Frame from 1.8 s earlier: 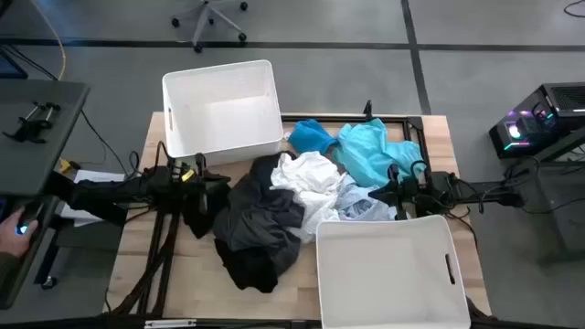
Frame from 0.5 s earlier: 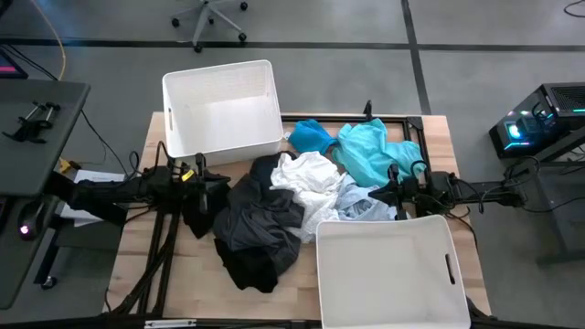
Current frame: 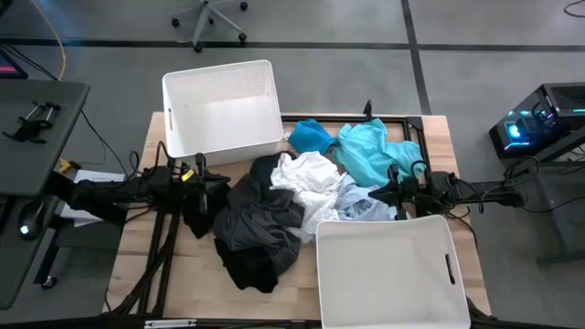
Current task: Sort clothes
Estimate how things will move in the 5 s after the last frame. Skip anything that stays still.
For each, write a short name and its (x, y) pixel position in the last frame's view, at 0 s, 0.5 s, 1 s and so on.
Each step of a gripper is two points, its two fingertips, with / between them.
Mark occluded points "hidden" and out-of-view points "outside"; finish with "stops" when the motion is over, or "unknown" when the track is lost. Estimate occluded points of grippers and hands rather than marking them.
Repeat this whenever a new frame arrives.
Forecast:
light blue shirt: (364, 205) (364, 205) (364, 205) (364, 205) (364, 205) (364, 205) (364, 205) (360, 191) (356, 177) (362, 167) (405, 170)
robot's right gripper: (368, 195)/(368, 195) (368, 193)/(368, 193) (387, 169)/(387, 169) (391, 145)/(391, 145) (370, 162)/(370, 162) (362, 189)/(371, 181) (351, 203)/(362, 194) (352, 200)/(354, 199) (353, 177)/(354, 175) (362, 127)/(364, 126) (433, 90)/(430, 87)

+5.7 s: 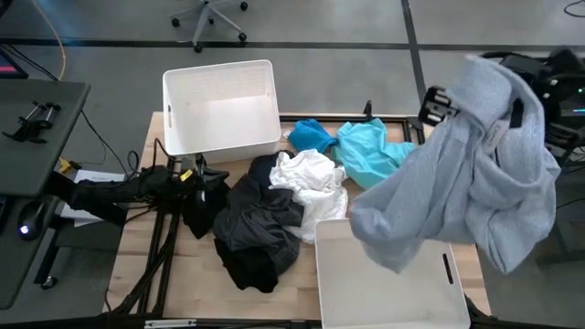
light blue shirt: (466, 174) (433, 217) (399, 260) (386, 278) stops
robot's left gripper: (230, 174)/(230, 174) (230, 174)/(230, 174) (230, 174)/(230, 174) (230, 174)/(230, 174) (230, 174)/(230, 174) (230, 174)/(230, 174) (230, 174)/(230, 174) (230, 178)/(230, 178) (229, 179)/(229, 179) (237, 201)/(237, 201) (255, 214)/(255, 221)
robot's right gripper: (472, 146)/(466, 144) (392, 241)/(389, 239) (391, 262)/(392, 260) (387, 275)/(389, 273) (374, 278)/(376, 276) (372, 274)/(378, 271) (377, 283)/(388, 274) (361, 224)/(370, 218) (344, 190)/(351, 185) (343, 178)/(349, 170) (353, 184)/(356, 172)

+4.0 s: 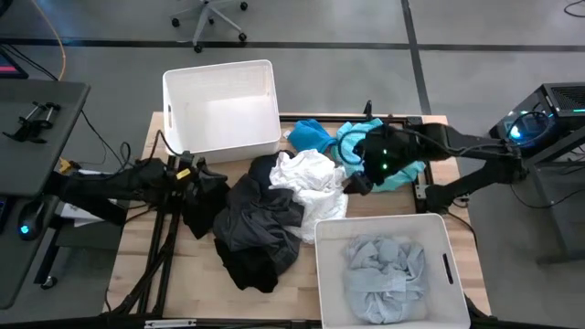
dark grey garment: (260, 219) (260, 219) (260, 219) (260, 219) (260, 221) (255, 219) (276, 190) (280, 190) (260, 116) (232, 112) (225, 124)
robot's left gripper: (229, 179)/(229, 179) (237, 201)/(237, 201) (255, 214)/(255, 221) (260, 216)/(260, 233) (256, 229)/(257, 231) (256, 212)/(256, 212) (261, 175)/(261, 175) (265, 182)/(265, 182) (220, 77)/(220, 77) (206, 83)/(206, 83) (215, 135)/(215, 135)
robot's right gripper: (344, 190)/(351, 185) (343, 178)/(349, 170) (353, 184)/(356, 172) (364, 188)/(367, 176) (363, 188)/(365, 176) (351, 182)/(351, 169) (350, 178)/(351, 164) (341, 172)/(342, 159) (330, 158)/(333, 147) (329, 158)/(333, 149) (328, 164)/(332, 154)

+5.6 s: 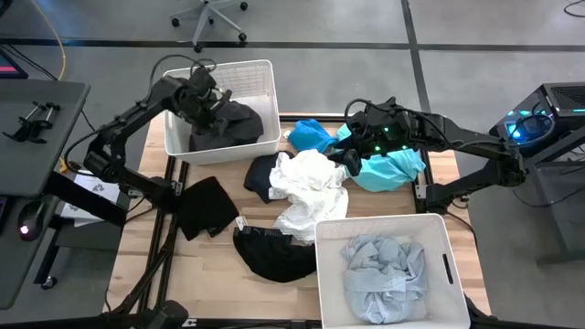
white garment: (310, 192) (310, 192) (310, 192) (310, 191) (309, 190) (309, 189) (331, 217) (354, 245) (367, 268) (367, 285) (370, 284)
robot's left gripper: (205, 127)/(216, 131) (220, 124)/(229, 129) (218, 114)/(227, 119) (219, 117)/(227, 122) (226, 124)/(232, 131) stops
robot's right gripper: (328, 156)/(334, 147) (324, 150)/(331, 140) (306, 185)/(310, 171) (306, 201)/(308, 183) (306, 207)/(309, 200) (304, 178)/(305, 176) (324, 133)/(326, 131) (359, 178)/(359, 176) (370, 265)/(372, 264) (352, 271)/(354, 271) (349, 270)/(358, 268)

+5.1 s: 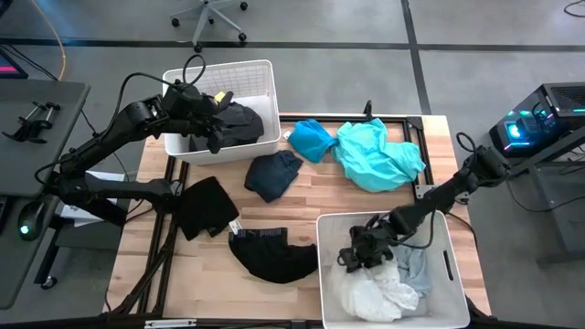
navy cloth: (273, 175) (273, 175) (273, 175) (273, 175) (273, 175) (275, 175) (278, 180) (282, 162) (277, 110) (243, 106) (245, 126)
robot's left gripper: (223, 123)/(229, 131) (224, 124)/(231, 133) (227, 128)/(233, 135) (242, 152)/(243, 162) (247, 179)/(252, 186) (265, 178)/(269, 190) (265, 202)/(265, 203) (270, 172)/(270, 173) (250, 86)/(251, 86) (230, 110)/(231, 111) (226, 138)/(229, 141)
robot's right gripper: (348, 273)/(358, 271) (340, 270)/(348, 267) (355, 158)/(365, 151) (335, 143)/(344, 136) (336, 148)/(343, 138) (343, 153)/(350, 142) (338, 151)/(346, 141) (325, 144)/(332, 133) (324, 143)/(332, 133) (322, 151)/(329, 141) (324, 157)/(331, 147)

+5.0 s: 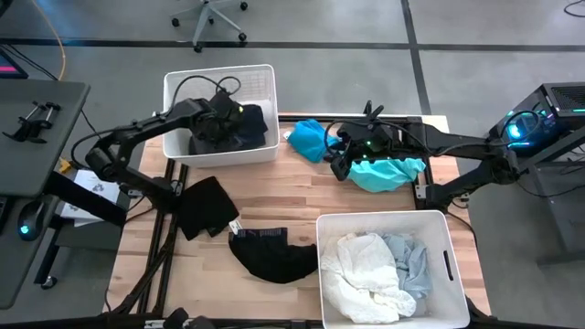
turquoise garment: (376, 157) (376, 157) (376, 157) (375, 157) (373, 157) (371, 157) (367, 143) (360, 123) (355, 170) (367, 218) (374, 247)
robot's left gripper: (226, 138)/(229, 141) (222, 109)/(230, 115) (240, 122)/(245, 129) (256, 139)/(259, 145) (254, 141)/(258, 147) (255, 140)/(259, 146) (257, 137)/(261, 144) (259, 136)/(262, 142) stops
robot's right gripper: (324, 157)/(331, 147) (340, 147)/(348, 140) (353, 152)/(362, 145) (355, 164)/(369, 154) (361, 184)/(372, 178) (366, 179)/(366, 178) (365, 145)/(365, 145) (376, 104)/(376, 104) (383, 165)/(383, 165) (385, 225)/(385, 225) (390, 272)/(390, 272)

